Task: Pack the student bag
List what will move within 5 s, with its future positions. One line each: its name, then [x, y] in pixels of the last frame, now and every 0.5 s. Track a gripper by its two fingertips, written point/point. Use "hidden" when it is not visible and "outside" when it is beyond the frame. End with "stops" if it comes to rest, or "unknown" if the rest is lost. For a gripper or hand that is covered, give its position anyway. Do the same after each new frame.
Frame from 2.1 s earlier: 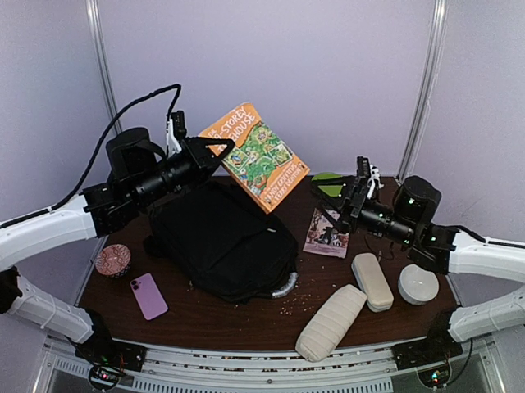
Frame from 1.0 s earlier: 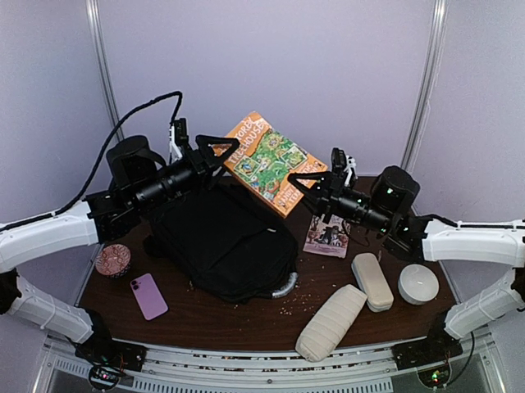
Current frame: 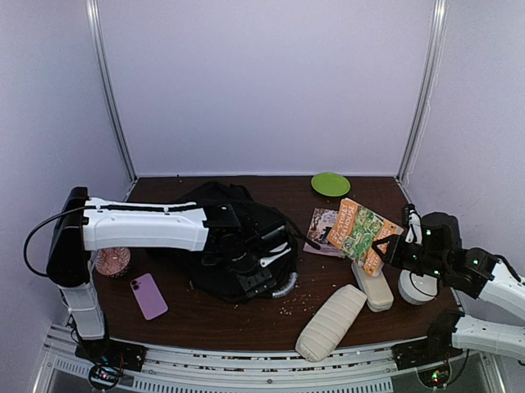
orange paperback book: [364, 236] [360, 237] [358, 234] [334, 230] [315, 240] [293, 230] [266, 223] [246, 234] [235, 238] hidden hidden
black backpack: [224, 242] [224, 242] [224, 242] [226, 238] [225, 232] [226, 231] [226, 231] [224, 235] [223, 239] [224, 241] [225, 245]
left gripper: [267, 291]/[258, 296] [259, 292]/[254, 295] [256, 289]/[252, 290] [237, 239]/[234, 241] [240, 216]/[237, 219] [241, 202]/[238, 205] [243, 194]/[241, 198] [247, 196]/[245, 200] [252, 205]/[250, 208] [261, 211]/[259, 214] [261, 216]/[259, 220]
right gripper: [372, 244]/[376, 249] [369, 246]/[372, 251] [368, 241]/[371, 246] [350, 236]/[353, 241] [331, 245]/[334, 249] [308, 234]/[312, 240] [278, 226]/[282, 232] [256, 235]/[260, 240] [244, 239]/[248, 245] [236, 241]/[239, 247] [230, 244]/[234, 252]

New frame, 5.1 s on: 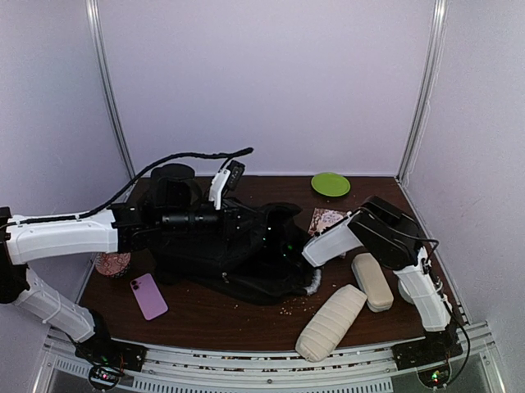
pink paperback book: [327, 233] [327, 233] [327, 233] [327, 233] [327, 233] [327, 233] [327, 233] [326, 232] [335, 228] [321, 193] [290, 173]
left gripper: [261, 217]/[258, 220] [249, 213]/[246, 216] [240, 225]/[238, 228] [222, 243]/[220, 246] [222, 248]/[217, 255] [212, 230]/[201, 250] [211, 238]/[200, 257] [212, 239]/[201, 259] [216, 236]/[205, 254] [226, 211]/[216, 226] [233, 180]/[227, 189]
right gripper: [230, 245]/[233, 253] [244, 238]/[247, 251] [268, 253]/[272, 263] [304, 235]/[310, 246] [346, 222]/[353, 231] [342, 234]/[350, 243] [336, 235]/[344, 244] [340, 233]/[344, 241] [347, 223]/[350, 227] [339, 191]/[342, 195] [324, 177]/[326, 181]

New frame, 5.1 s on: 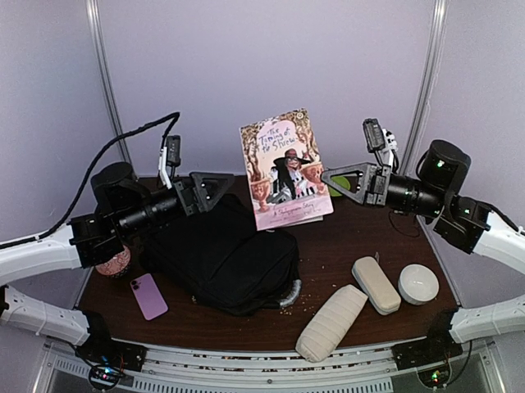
pink paperback book: [285, 170] [276, 176] [268, 181] [250, 147] [254, 139] [263, 142] [309, 154] [353, 193] [353, 206] [353, 219] [324, 235]
left gripper: [234, 176]/[228, 183] [252, 171]/[242, 178] [255, 168]/[250, 172] [236, 135]/[233, 139] [239, 129]/[236, 134] [242, 134]/[237, 140] [240, 158]/[233, 167] [256, 236]/[246, 246] [264, 261]/[254, 268] [271, 286]/[262, 289] [255, 265]/[249, 268]
right gripper: [322, 175]/[324, 179] [313, 181]/[316, 183] [311, 189]/[315, 184] [309, 184]/[314, 183] [290, 166]/[297, 176] [297, 156]/[302, 163] [337, 166]/[340, 170] [373, 200]/[376, 204] [373, 211]/[376, 215] [373, 223]/[376, 227] [348, 235]/[351, 239]

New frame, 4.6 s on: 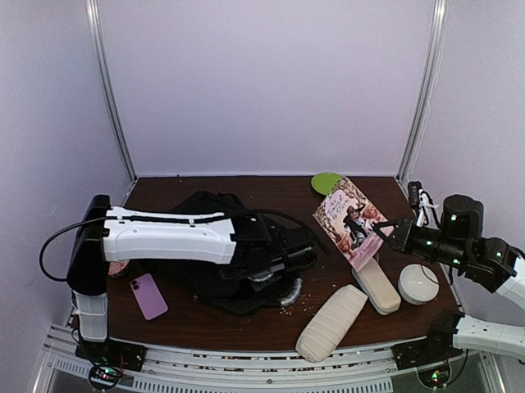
pink paperback book: [353, 223] [314, 239] [278, 249] [247, 243] hidden hidden hidden hidden hidden hidden [252, 231]
black backpack: [224, 253] [222, 250] [222, 248] [227, 249] [227, 252] [226, 255] [226, 256] [226, 257] [226, 257] [231, 257] [254, 254]
left gripper: [273, 292]/[264, 295] [249, 255]/[243, 258] [233, 226]/[230, 229] [234, 216]/[231, 219] [241, 217]/[238, 220] [250, 219]/[248, 222] [249, 221]/[246, 224] [248, 222]/[245, 225] [249, 223]/[247, 226] [250, 221]/[247, 225] [256, 211]/[253, 215]
right gripper: [373, 226]/[376, 230] [339, 238]/[342, 242] [303, 243]/[306, 247] [265, 235]/[269, 239] [244, 238]/[247, 242] [232, 242]/[236, 247] [243, 243]/[246, 252] [246, 244]/[250, 255] [237, 248]/[241, 257] [246, 248]/[250, 255] [289, 249]/[293, 254]

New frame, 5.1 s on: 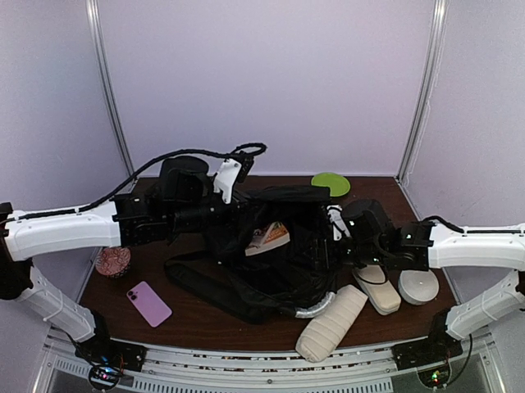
orange paperback book: [258, 233] [255, 225] [248, 217] hidden hidden hidden hidden hidden hidden hidden hidden
pink paperback book: [252, 231] [249, 222] [244, 214] hidden hidden hidden hidden hidden hidden hidden hidden
black backpack: [262, 254] [253, 244] [248, 234] [247, 230] stops
cream quilted pencil pouch: [331, 323] [331, 323] [331, 323] [330, 323] [327, 323] [321, 321] [313, 318] [312, 313] [318, 307] [316, 301] [315, 301]
left gripper: [262, 209]/[259, 212] [251, 203]/[248, 206] [238, 205]/[235, 208] [231, 214]/[226, 221] [229, 226]/[221, 238] [227, 235]/[217, 251] [226, 240]/[216, 258] [224, 244]/[214, 263] [222, 248]/[211, 266] [233, 260]/[221, 278] [263, 289]/[249, 306]
right gripper: [301, 251]/[304, 255] [292, 249]/[296, 255] [329, 247]/[333, 257] [348, 260]/[354, 271] [342, 282]/[351, 291] [332, 297]/[343, 306] [316, 303]/[330, 312] [315, 305]/[326, 314] [327, 303]/[334, 311] [334, 294]/[339, 306] [323, 298]/[333, 311]

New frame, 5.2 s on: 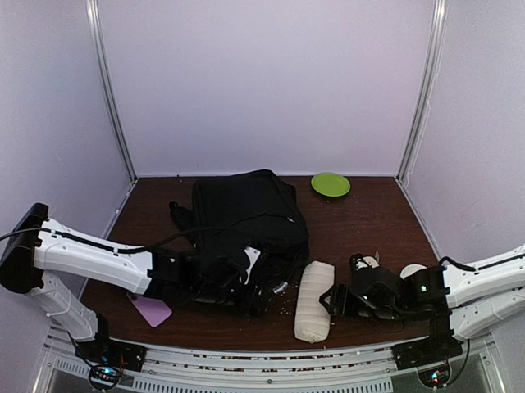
black backpack: [251, 229] [251, 229] [251, 229] [251, 229] [251, 229] [251, 229] [251, 229] [251, 229] [250, 231] [248, 237] [249, 242]
cream quilted pencil pouch: [314, 301] [316, 302] [324, 304] [323, 304] [322, 302] [321, 299] [325, 296] [337, 289] [336, 293] [314, 295] [293, 283]
left gripper: [273, 299]/[258, 316] [313, 306]/[298, 320] [329, 307]/[315, 320] [312, 290]/[296, 307] [294, 276]/[280, 294] [277, 264]/[264, 282] [268, 261]/[256, 276] [274, 276]/[265, 281] [265, 260]/[262, 262] [255, 234]/[252, 236] [254, 230]/[251, 233]
right gripper: [320, 299]/[331, 312] [342, 294]/[352, 310] [354, 299]/[363, 314] [334, 317]/[344, 333] [328, 320]/[338, 335] [323, 322]/[332, 337] [326, 321]/[336, 335] [343, 316]/[355, 330] [345, 321]/[357, 333] [324, 321]/[337, 332] [299, 308]/[313, 319]

